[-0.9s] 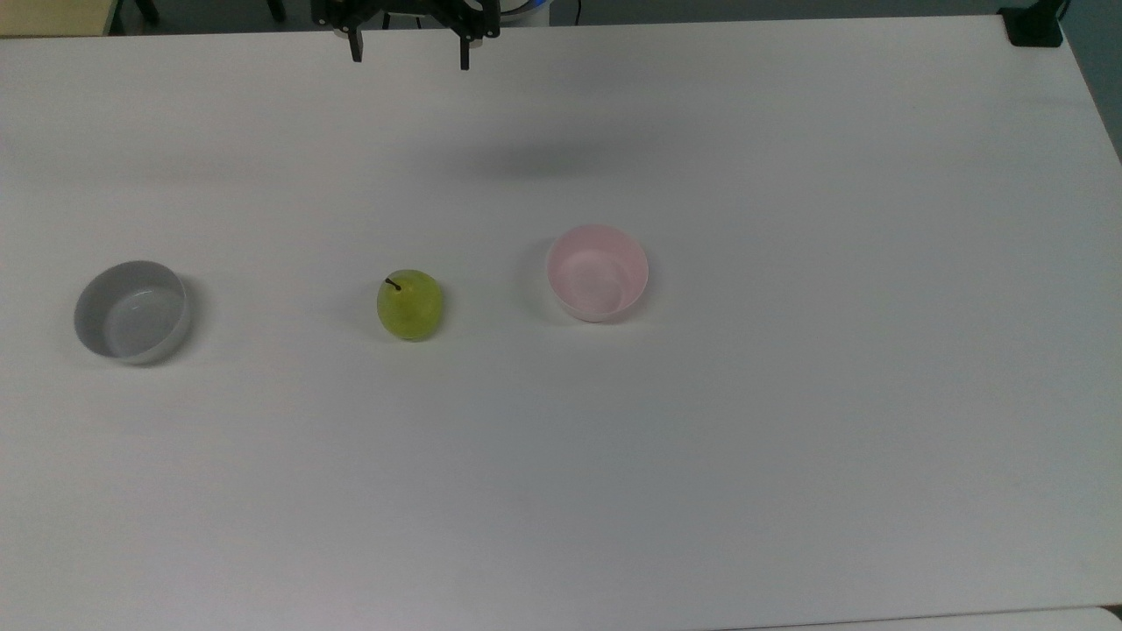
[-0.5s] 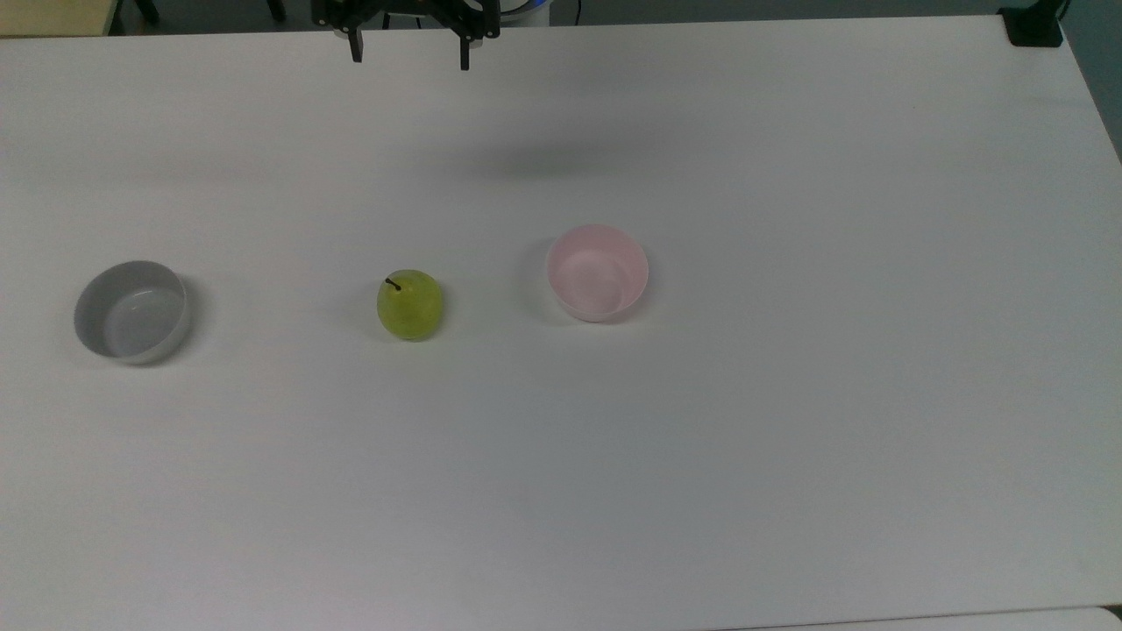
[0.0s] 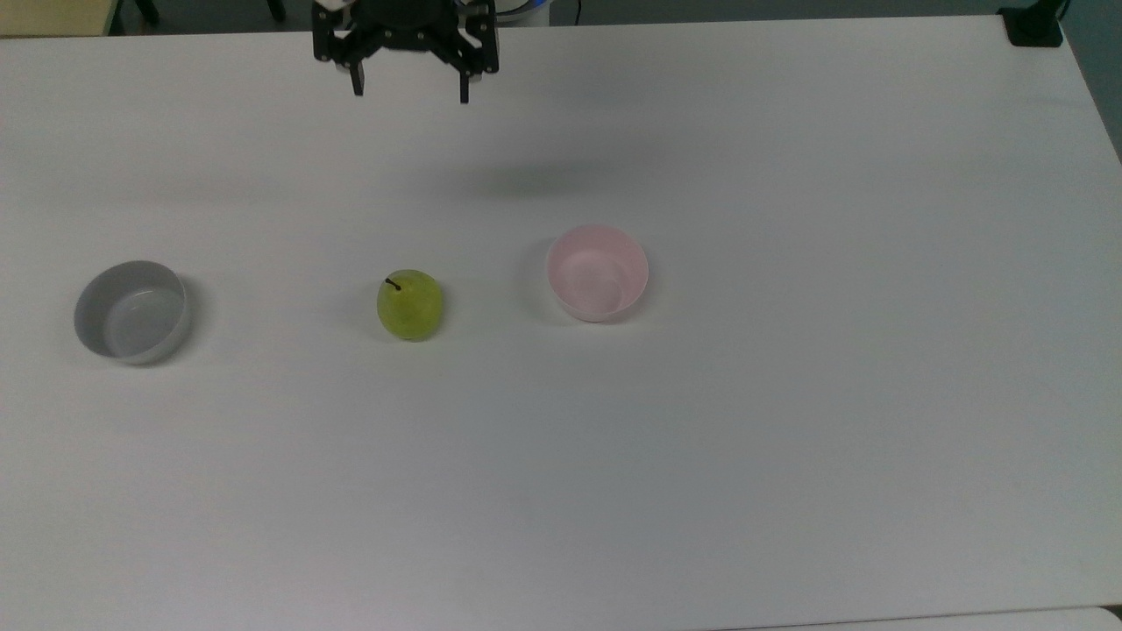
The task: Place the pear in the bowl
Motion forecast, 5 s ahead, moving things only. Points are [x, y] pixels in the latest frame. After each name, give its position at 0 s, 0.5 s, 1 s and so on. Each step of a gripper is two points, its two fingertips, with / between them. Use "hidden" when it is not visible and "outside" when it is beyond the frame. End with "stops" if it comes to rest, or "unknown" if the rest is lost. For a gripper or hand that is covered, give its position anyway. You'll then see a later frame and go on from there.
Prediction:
green pear: [410, 305] [410, 305] [410, 305] [417, 308] [424, 310] [429, 300] [475, 275] [546, 265] [601, 244] [596, 255] [598, 267]
black robot gripper: [359, 95]/[465, 102] [370, 216]/[466, 221] [377, 271]/[466, 275] [386, 303]/[461, 306] [391, 310]/[456, 312] [394, 300]/[462, 304] [439, 275]/[511, 277] [510, 266]/[581, 264] [568, 244]/[636, 240] [565, 255]/[630, 252] [566, 267]/[631, 263]

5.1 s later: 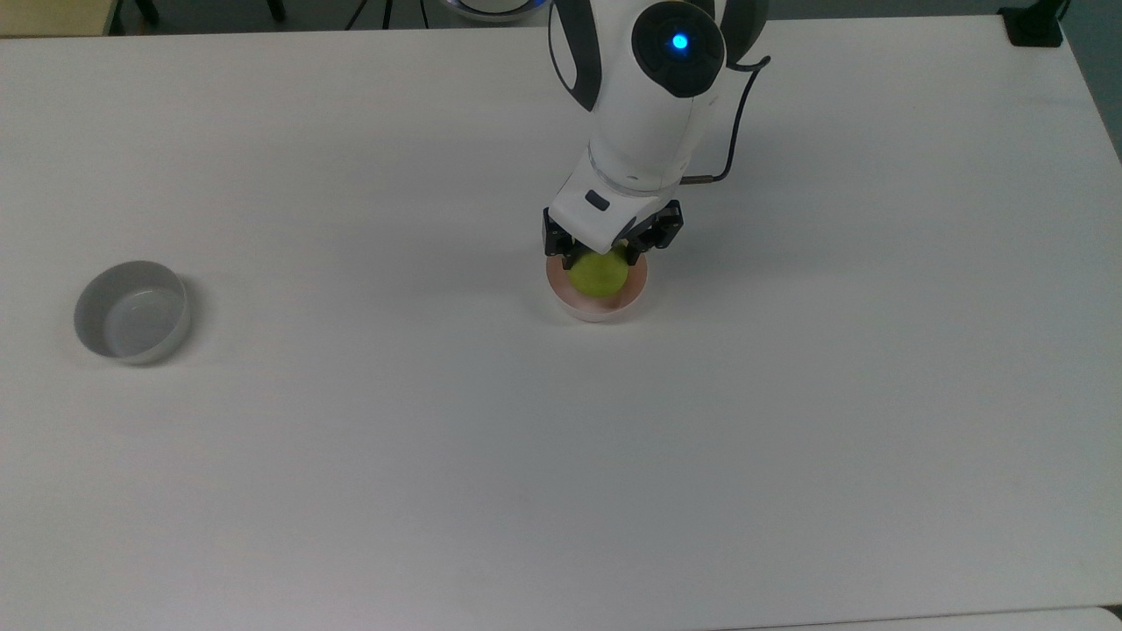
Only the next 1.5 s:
black robot gripper: [566, 268]/[631, 265] [560, 268]/[641, 263] [498, 231]/[589, 230] [409, 135]/[511, 145]

